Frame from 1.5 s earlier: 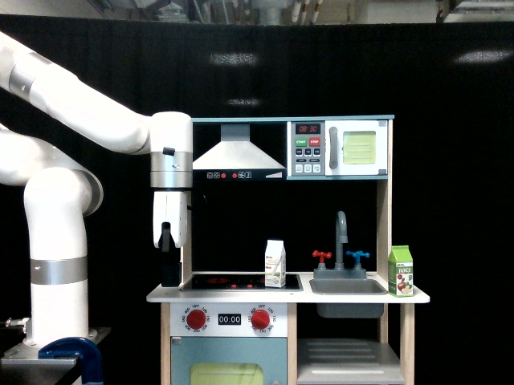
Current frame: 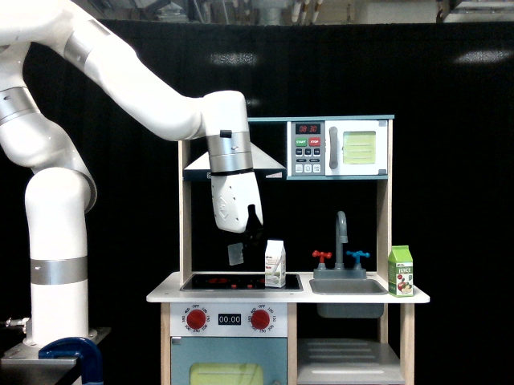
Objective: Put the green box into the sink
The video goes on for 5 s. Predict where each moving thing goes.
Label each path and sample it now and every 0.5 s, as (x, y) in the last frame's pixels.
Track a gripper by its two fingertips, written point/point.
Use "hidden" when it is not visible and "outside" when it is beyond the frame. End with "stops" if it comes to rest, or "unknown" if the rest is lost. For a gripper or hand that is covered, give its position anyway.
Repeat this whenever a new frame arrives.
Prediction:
green juice carton: (401, 272) (401, 272) (401, 272) (401, 272) (401, 272) (401, 272) (401, 272) (401, 272) (401, 271) (397, 270) (358, 257)
gripper: (236, 255)/(259, 262) (288, 244)/(324, 249) (339, 243)/(386, 247) (368, 248)/(416, 252) (377, 253)/(424, 257) (381, 256)/(427, 260) (384, 258)/(428, 262) (385, 256)/(428, 260) (397, 263)/(408, 264) (394, 260)/(394, 260) (363, 255)/(363, 255)

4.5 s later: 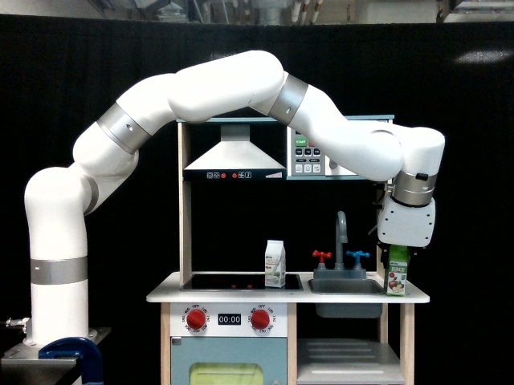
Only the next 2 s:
green juice carton: (397, 270) (358, 257) (349, 282) (356, 293) (356, 293)
gripper: (394, 260)/(394, 260) (363, 255)/(363, 255) (333, 250)/(361, 253) (320, 243)/(358, 247) (308, 229)/(348, 232)

